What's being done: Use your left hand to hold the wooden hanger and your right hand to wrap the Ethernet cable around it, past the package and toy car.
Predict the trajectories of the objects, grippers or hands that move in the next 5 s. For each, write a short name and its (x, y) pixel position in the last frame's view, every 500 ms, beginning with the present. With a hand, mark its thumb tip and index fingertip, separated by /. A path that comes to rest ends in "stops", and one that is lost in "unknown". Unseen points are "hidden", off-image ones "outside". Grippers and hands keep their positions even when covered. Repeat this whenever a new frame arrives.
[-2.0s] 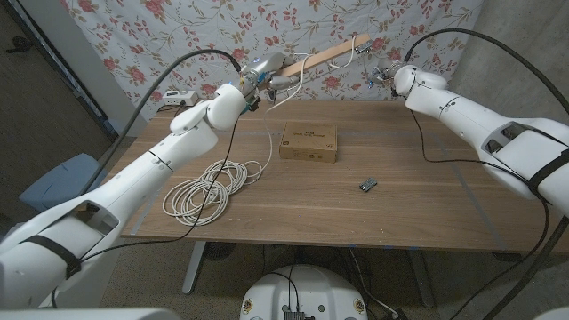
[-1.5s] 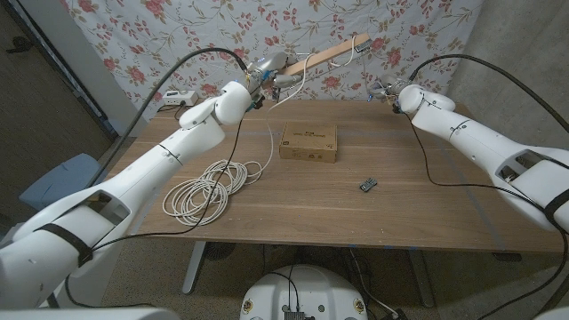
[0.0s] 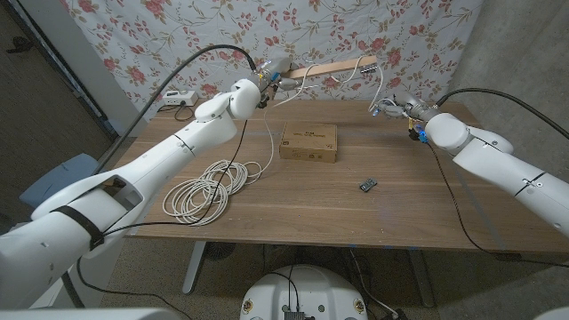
wooden hanger: (328, 69) (325, 61) (322, 52) (319, 53) (319, 56) (325, 70) (332, 83) (337, 91) stops
white Ethernet cable: (333, 81) (332, 74) (331, 68) (327, 70) (325, 73) (325, 82) (326, 91) (330, 95) (331, 98) (333, 98) (336, 97)
left robot hand: (300, 84)/(299, 69) (298, 79)/(295, 64) (296, 74)/(292, 60) (294, 75)/(290, 60) (293, 77)/(290, 62) (301, 83)/(300, 69) (310, 89)/(310, 76) (313, 92)/(315, 80) stops
right robot hand: (373, 112)/(375, 106) (362, 115)/(365, 108) (350, 117)/(354, 110) (345, 120)/(349, 114) (340, 120)/(345, 114) (338, 107)/(343, 100) (336, 94)/(341, 87) (331, 79)/(336, 73) (328, 68)/(334, 62) (336, 64)/(342, 58) (345, 64)/(352, 60)

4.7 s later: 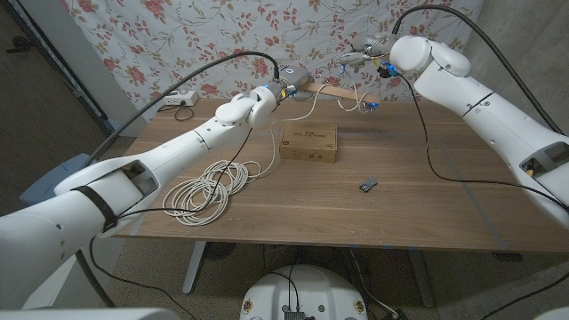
wooden hanger: (333, 92) (339, 91) (336, 84) (335, 84) (334, 84) (334, 85) (331, 90) (326, 97) (321, 103) (315, 110) (311, 116)
white Ethernet cable: (334, 98) (337, 96) (334, 95) (334, 94) (334, 94) (334, 94) (330, 99) (324, 105) (319, 112) (315, 119) (314, 123)
left robot hand: (309, 96)/(310, 82) (312, 94)/(314, 80) (311, 91)/(312, 75) (309, 91)/(310, 75) (308, 91)/(309, 75) (308, 91)/(308, 75) (305, 96)/(305, 80) (301, 101)/(302, 86) (297, 106)/(297, 91) (293, 112)/(293, 98) (291, 117)/(291, 103)
right robot hand: (341, 63)/(347, 58) (348, 65)/(355, 61) (349, 74)/(357, 68) (348, 76)/(357, 71) (345, 75)/(354, 71) (337, 70)/(345, 66) (340, 63)/(341, 54) (346, 56)/(339, 41) (349, 51)/(337, 31) (349, 47)/(338, 27) (349, 45)/(338, 24)

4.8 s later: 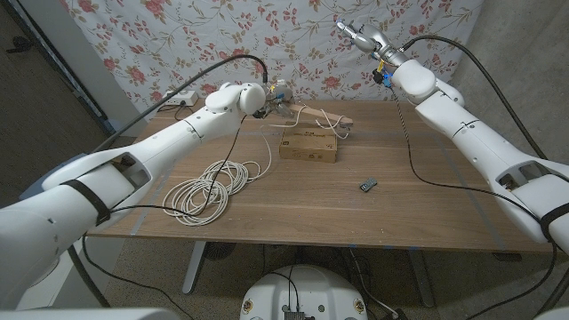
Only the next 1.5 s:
wooden hanger: (312, 115) (309, 118) (306, 122) (303, 125)
left robot hand: (292, 116)/(292, 101) (290, 119)/(290, 105) (287, 121)/(289, 108) (285, 124)/(287, 112)

